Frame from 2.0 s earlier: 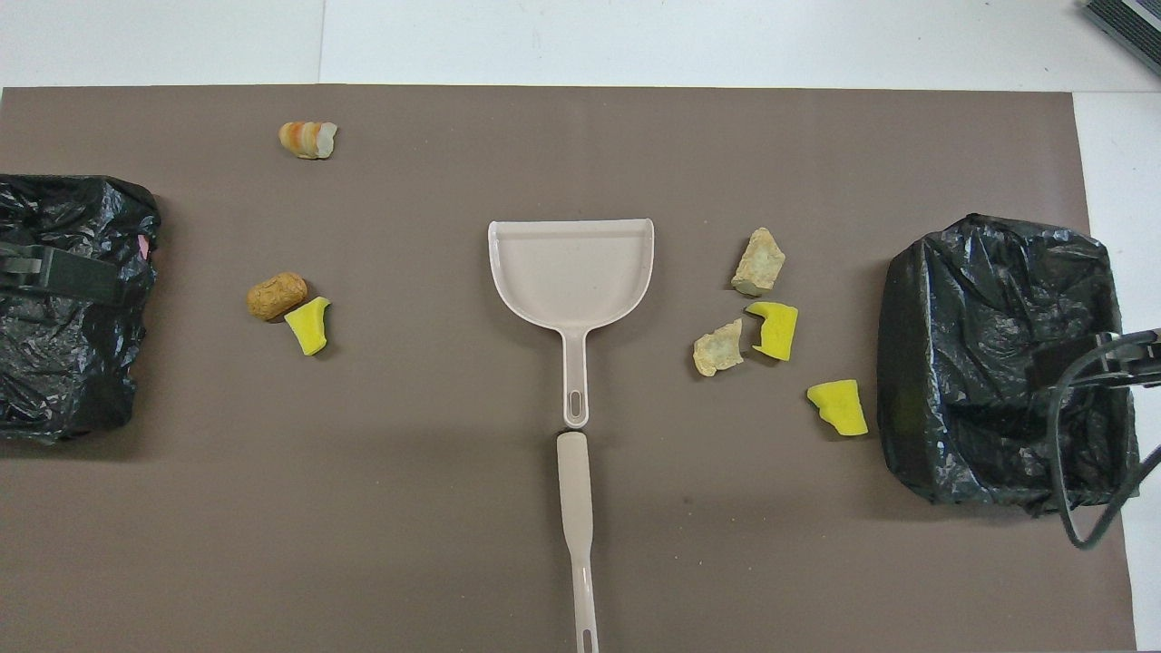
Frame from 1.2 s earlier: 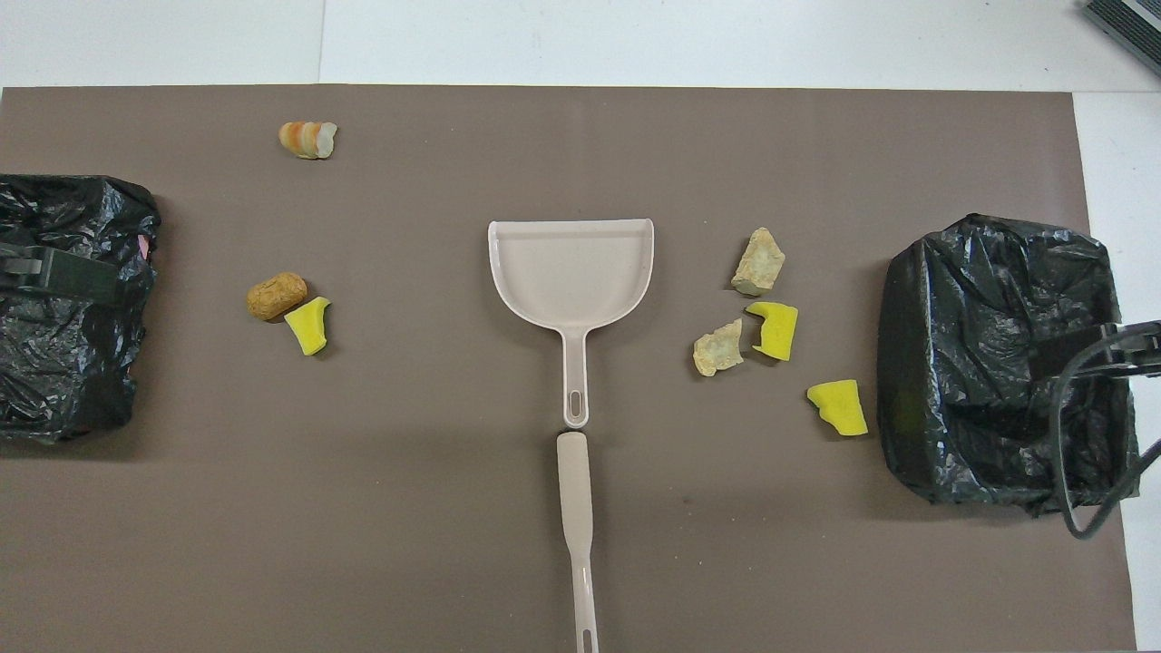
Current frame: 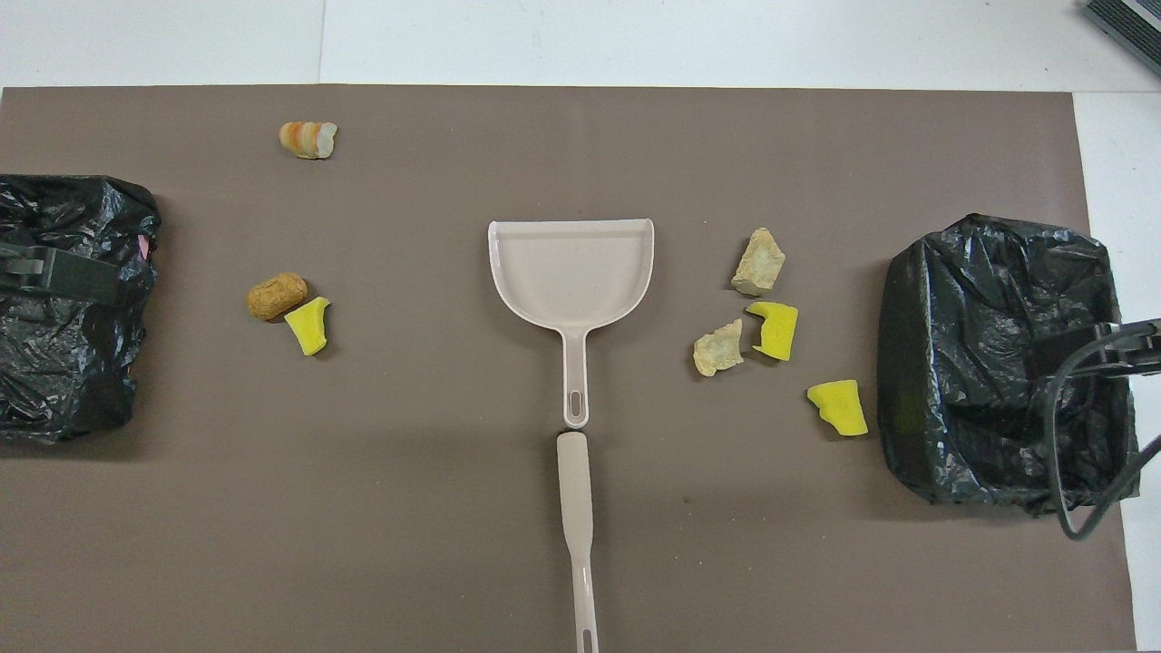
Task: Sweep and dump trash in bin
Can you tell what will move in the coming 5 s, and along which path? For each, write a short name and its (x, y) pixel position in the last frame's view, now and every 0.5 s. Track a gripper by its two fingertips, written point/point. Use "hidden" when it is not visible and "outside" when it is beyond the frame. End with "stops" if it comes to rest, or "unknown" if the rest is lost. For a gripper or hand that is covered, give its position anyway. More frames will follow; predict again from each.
robot's left gripper: (112, 291)/(4, 284) (115, 292)/(7, 284) (117, 292)/(8, 284) (118, 293)/(10, 285) (188, 323)/(90, 311) (323, 409)/(244, 388) (432, 488)/(365, 459) (540, 548)/(472, 524) (597, 585)/(528, 565) (609, 594)/(545, 579) (599, 590)/(556, 582)
robot's right gripper: (1138, 361)/(1032, 367) (1130, 358)/(1026, 364) (971, 287)/(885, 298) (818, 284)/(743, 292) (723, 314)/(650, 319) (656, 326)/(588, 330) (639, 335)/(572, 336) (615, 360)/(550, 362) (608, 391)/(543, 397) (591, 386)/(555, 388) (585, 386)/(562, 388)

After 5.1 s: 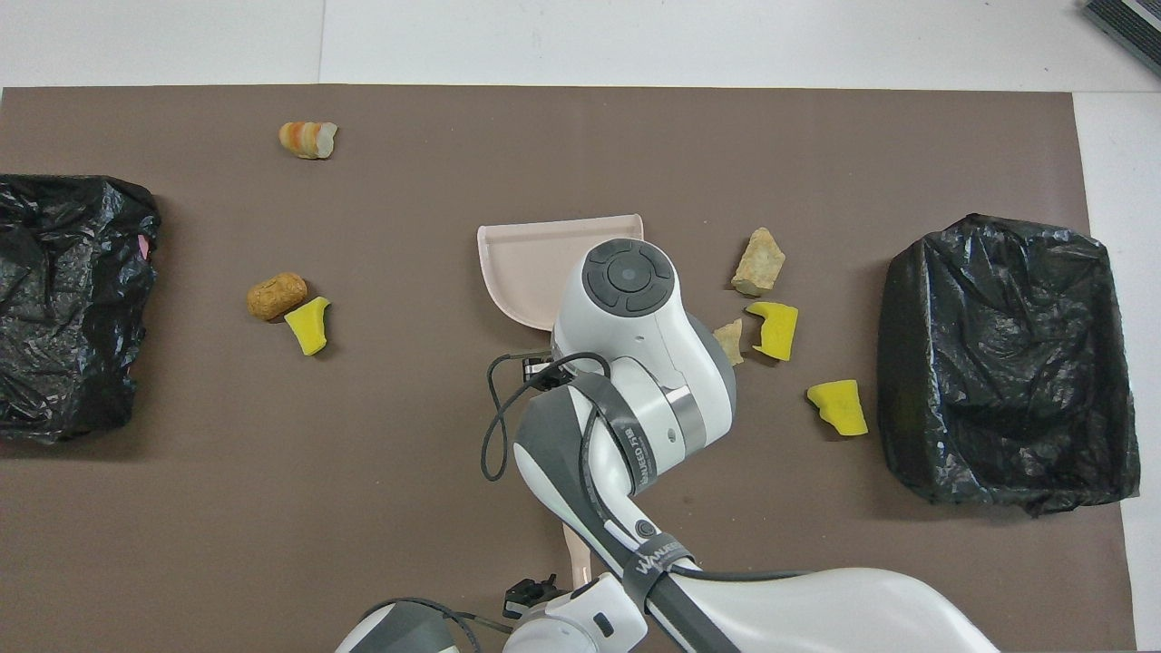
beige dustpan: (566, 290) (545, 295) (549, 303) (557, 319) (561, 331) (561, 332) stops
beige hand brush: (577, 539) (582, 540) (552, 537) (517, 511) (452, 455) (344, 368) (302, 288) (246, 171) (254, 159) (257, 203) (251, 253)
striped bread piece: (308, 138) (308, 138) (308, 138) (308, 138) (308, 138) (308, 138) (308, 138) (308, 138) (308, 139) (314, 190) (330, 250)
robot's left gripper: (598, 590)/(556, 582) (588, 588)/(569, 584) (566, 590)/(546, 589) (519, 560)/(498, 559) (414, 479)/(392, 479) (321, 379)/(300, 377) (282, 279)/(261, 276) (225, 217)/(206, 210) (231, 200)/(214, 189) (223, 236)/(209, 224) (237, 326)/(225, 313)
robot's right gripper: (586, 388)/(563, 390) (600, 385)/(580, 395) (635, 361)/(620, 377) (668, 377)/(656, 396) stops

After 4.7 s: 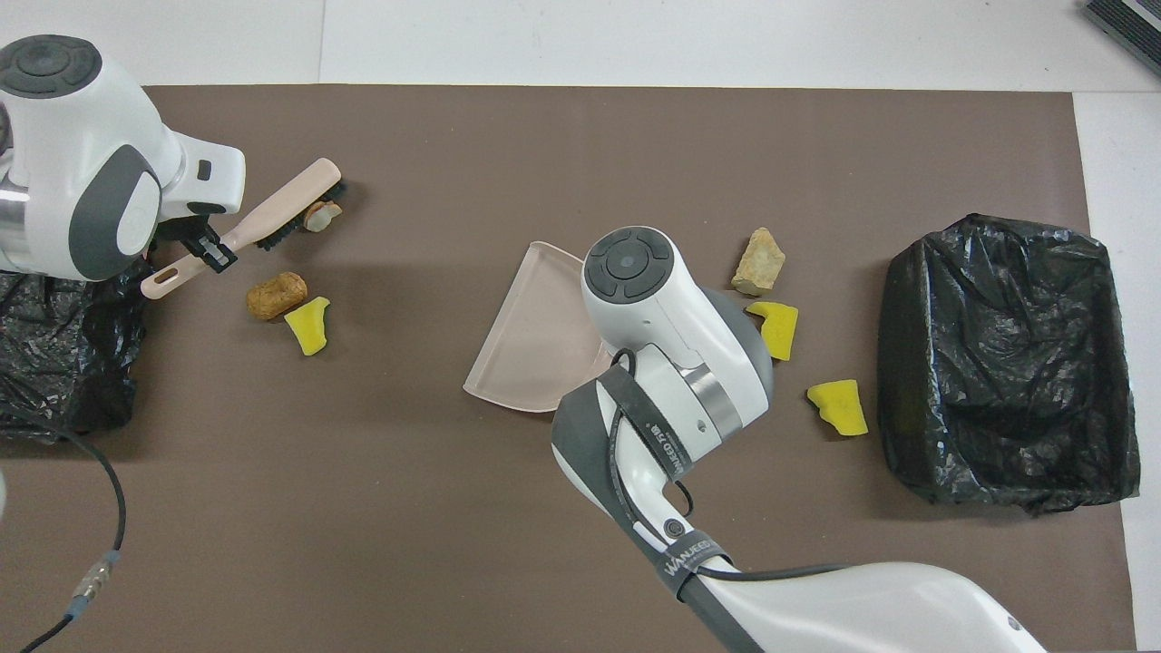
beige hand brush: (256, 223) (249, 267) (237, 315) (243, 357) (303, 373) (386, 382) (461, 397) (465, 372) (428, 330) (471, 343) (488, 349)
striped bread piece: (317, 214) (336, 268) (346, 299) (346, 299) (377, 296) (446, 286) (481, 278) (484, 278) (487, 278) (517, 296) (559, 323)
brown oval bread roll: (278, 294) (284, 308) (288, 316) (294, 318) (339, 321) (422, 327) (515, 339) (577, 343) stops
yellow and green sponge piece: (308, 326) (316, 343) (321, 352) (324, 355) (354, 365) (417, 380) (457, 390) hidden (486, 379) (486, 379) (484, 368)
robot's left gripper: (219, 264)/(206, 252) (242, 338)/(230, 325) (205, 357)/(185, 349) (238, 406)/(218, 408) (312, 416)/(293, 419) (392, 421)/(373, 421) (477, 453)/(458, 450) (468, 414)/(448, 413) (428, 365)/(410, 364) (468, 386)/(450, 381) (487, 397)/(469, 392)

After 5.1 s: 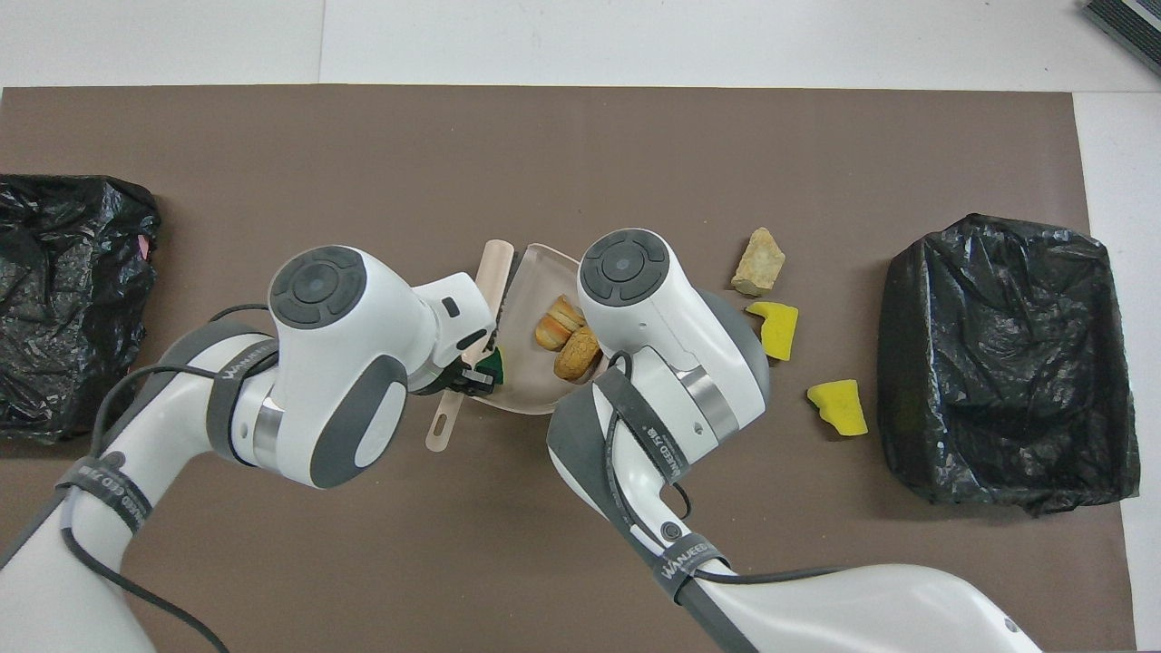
beige dustpan: (553, 337) (553, 337) (597, 303) (661, 284) (840, 265) (1072, 275) (1129, 310) (1149, 320) (1156, 314) stops
beige hand brush: (475, 339) (437, 310) (401, 316) (391, 326) (428, 408) (496, 522) (507, 531) stops
striped bread piece: (559, 323) (559, 323) (600, 285) (662, 263) (838, 247) (1072, 260) (1131, 297) (1122, 311) (1086, 306) (1041, 284) (1034, 282)
brown oval bread roll: (579, 352) (579, 352) (622, 318) (684, 300) (859, 290) (1091, 309) (1148, 345) (1128, 355) (1088, 349) (1057, 330) (991, 318)
yellow and green sponge piece: (484, 368) (484, 368) (519, 327) (574, 304) (743, 280) (973, 288) (1037, 328) (1043, 340) (1022, 340) stops
robot's left gripper: (469, 384)/(452, 380) (434, 361)/(415, 359) (407, 364)/(387, 364) (395, 388)/(374, 389) (464, 517)/(443, 518) (514, 574)/(495, 575) (530, 559)/(485, 565) (488, 464)/(417, 485) (408, 374)/(333, 384) (269, 333)/(187, 330) (213, 329)/(121, 323)
robot's right gripper: (663, 373)/(654, 393) (663, 372)/(654, 393) (711, 348)/(700, 369) (834, 330)/(821, 353) (1036, 331)/(1020, 353) outside outside outside outside outside outside

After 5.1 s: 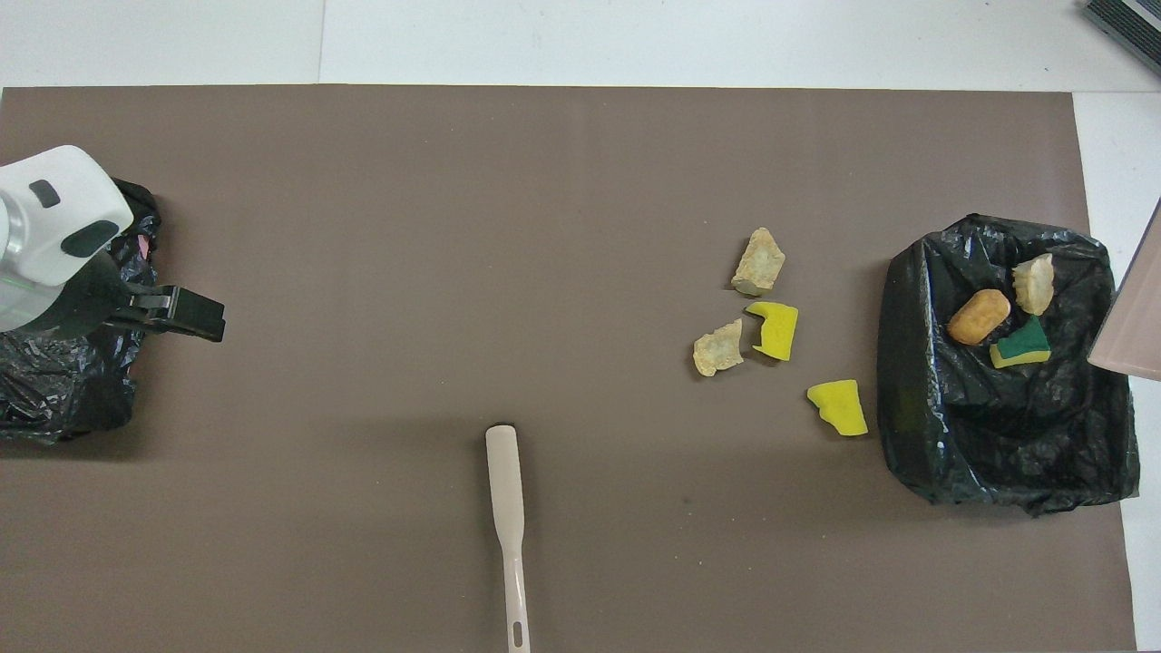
beige dustpan: (1156, 308) (1100, 250) (940, 215) (848, 207) (638, 228) (546, 246) (513, 255) (499, 259) (492, 252) stops
robot's left gripper: (208, 329)/(115, 324) (150, 328)/(47, 322) (140, 328)/(38, 319) (137, 341)/(37, 321) (127, 343)/(25, 324) (124, 343)/(22, 324) (123, 343)/(21, 324) (121, 337)/(18, 318) (128, 333)/(25, 314) (153, 322)/(56, 304) (228, 281)/(142, 261)
robot's right gripper: outside outside (1078, 323)/(1050, 342) (847, 336)/(820, 346) (669, 339)/(644, 345) (571, 353)/(547, 356) (533, 356)/(510, 357) (515, 356)/(492, 358) (515, 354)/(490, 356) (540, 329)/(468, 334) (598, 357)/(517, 362)

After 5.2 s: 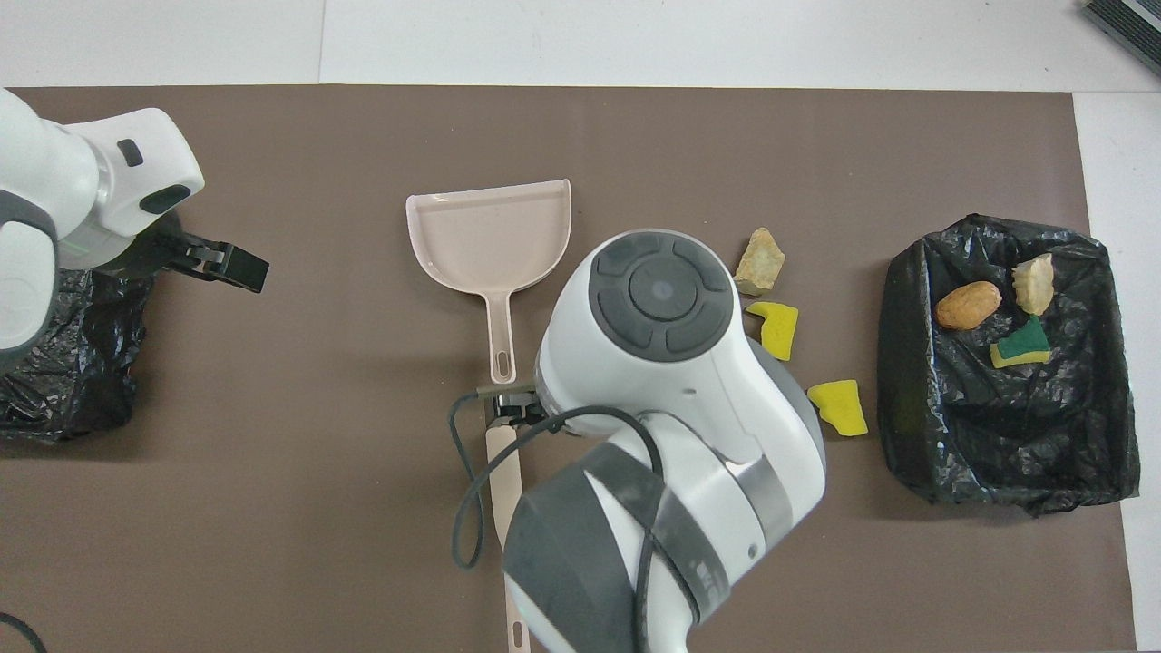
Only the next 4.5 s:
beige dustpan: (492, 252) (492, 252) (492, 252) (492, 252) (492, 252) (493, 252) (483, 222) (460, 199) (446, 196) (451, 219)
beige hand brush: (510, 533) (510, 533) (510, 533) (510, 533) (510, 533) (509, 532) (529, 525) (598, 497) (726, 438) (832, 376)
robot's left gripper: (255, 280)/(172, 260) (360, 264)/(283, 253) (454, 274)/(382, 277) (521, 318)/(452, 322) (525, 338)/(467, 339) (516, 348)/(483, 348) (495, 328)/(472, 327) (407, 290)/(384, 282) (371, 293)/(352, 279) (341, 296)/(329, 276)
robot's right gripper: (605, 405)/(520, 413) (582, 529)/(499, 544) (560, 570)/(484, 587) (542, 569)/(473, 584) (540, 572)/(479, 585) (522, 577)/(502, 582) (533, 575)/(514, 579) (632, 536)/(610, 536) (781, 456)/(759, 454) (863, 387)/(843, 391)

